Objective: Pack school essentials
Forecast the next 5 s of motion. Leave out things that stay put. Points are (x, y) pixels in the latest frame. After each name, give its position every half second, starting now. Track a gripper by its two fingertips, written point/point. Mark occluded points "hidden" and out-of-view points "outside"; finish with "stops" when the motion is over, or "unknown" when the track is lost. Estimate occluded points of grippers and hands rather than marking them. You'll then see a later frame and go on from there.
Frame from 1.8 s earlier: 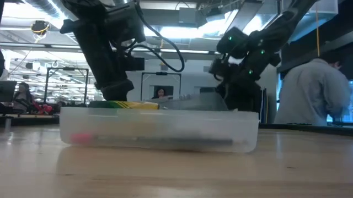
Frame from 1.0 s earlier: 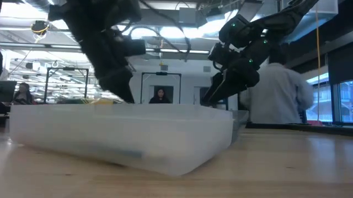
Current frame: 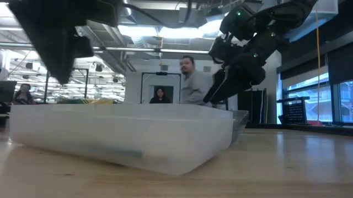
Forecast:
translucent pencil box with gray lid: (127, 135) (127, 135) (127, 135) (124, 135) (121, 135) (118, 135) (114, 137) (111, 138) (117, 131) (121, 121) (120, 114)
yellow and green crayon box: (88, 112) (88, 112) (88, 112) (85, 112) (81, 111) (77, 111) hidden hidden hidden hidden hidden
robot's left gripper: (64, 84)/(58, 78) (54, 96)/(51, 92) (55, 105)/(55, 103) (43, 113)/(44, 112) (40, 123)/(40, 123) (36, 127)/(37, 127) (39, 127)/(39, 126) (38, 127)/(39, 126) (40, 127)/(40, 126) (39, 126)/(40, 126) (44, 126)/(46, 126)
robot's right gripper: (211, 102)/(204, 102) (221, 113)/(218, 112) (230, 119)/(226, 118) (230, 126)/(227, 124) (221, 126)/(215, 127) (223, 127)/(216, 128) (221, 133)/(214, 133) (218, 123)/(207, 129) (212, 102)/(195, 115) (208, 70)/(184, 92) (194, 40)/(167, 63)

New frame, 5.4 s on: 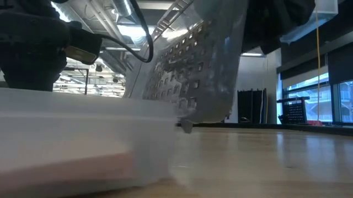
translucent pencil box with gray lid: (113, 111) (102, 111) (101, 111) (95, 111) (86, 111) (77, 112) (68, 112) (64, 113) (83, 116) (138, 119) (163, 118)
robot's left gripper: (45, 126)/(46, 126) (46, 126)/(47, 126) (35, 110)/(35, 107) (34, 92)/(35, 91) (46, 46)/(47, 41) (54, 32)/(55, 25) (60, 24)/(57, 15) (14, 42)/outside (18, 98)/(2, 94) (113, 104)/(115, 104) (135, 92)/(138, 93)
robot's right gripper: (196, 43)/(165, 66) (178, 29)/(148, 54) (175, 35)/(146, 59) (167, 22)/(140, 49) (136, 1)/(116, 31) (106, 47)/(87, 70) (146, 24)/(127, 50) (169, 2)/(147, 38) outside/(158, 28) outside/(182, 16) outside/(187, 16)

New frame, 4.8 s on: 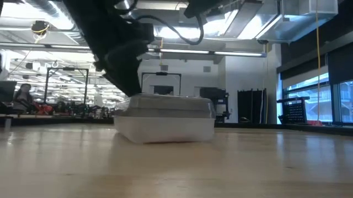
translucent pencil box with gray lid: (164, 118) (160, 118) (158, 118) (158, 118) (164, 118) (177, 119) (191, 119) stops
robot's left gripper: (135, 103)/(138, 104) (123, 73)/(124, 72) (90, 69)/(91, 70) (90, 59)/(91, 57) (91, 58)/(92, 57) (92, 58)/(93, 57) (92, 58)/(93, 57) (111, 57)/(112, 56) (138, 67)/(139, 66) (147, 100)/(145, 99) (150, 108)/(147, 108)
robot's right gripper: outside/(187, 16) outside/(185, 14) (150, 0)/(148, 29) (158, 83)/(158, 97) (167, 92)/(169, 103) (181, 111)/(190, 107) (197, 118)/(207, 106) (198, 83)/(208, 75) (218, 67)/(226, 72) (218, 80)/(227, 85) (193, 89)/(202, 93)

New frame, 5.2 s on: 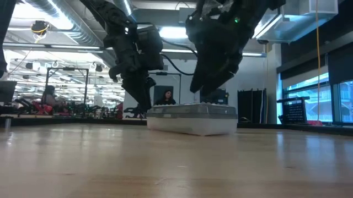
translucent pencil box with gray lid: (192, 119) (191, 119) (191, 119) (190, 119) (183, 119) (173, 118) (168, 118) stops
robot's left gripper: (150, 108)/(147, 108) (150, 100)/(148, 100) (165, 101)/(163, 102) (161, 109)/(159, 110) (157, 112)/(156, 112) (149, 109)/(149, 108) (150, 99)/(149, 98) (130, 34)/(129, 33) (84, 3)/(84, 3) outside outside
robot's right gripper: (192, 93)/(203, 96) (194, 104)/(201, 105) (198, 105)/(199, 105) (200, 106)/(200, 106) (205, 109)/(205, 109) (210, 108)/(210, 108) (209, 102)/(209, 102) (223, 35)/(223, 35) (270, 13)/(270, 13) outside (305, 4)/(305, 4)

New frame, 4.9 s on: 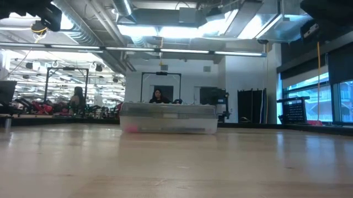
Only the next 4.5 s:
robot's left gripper: outside outside (58, 14)/(58, 14) (64, 21)/(64, 21) stops
robot's right gripper: (303, 3)/(303, 3) (320, 3)/(320, 3) (311, 27)/(311, 27) (308, 37)/(307, 37) stops

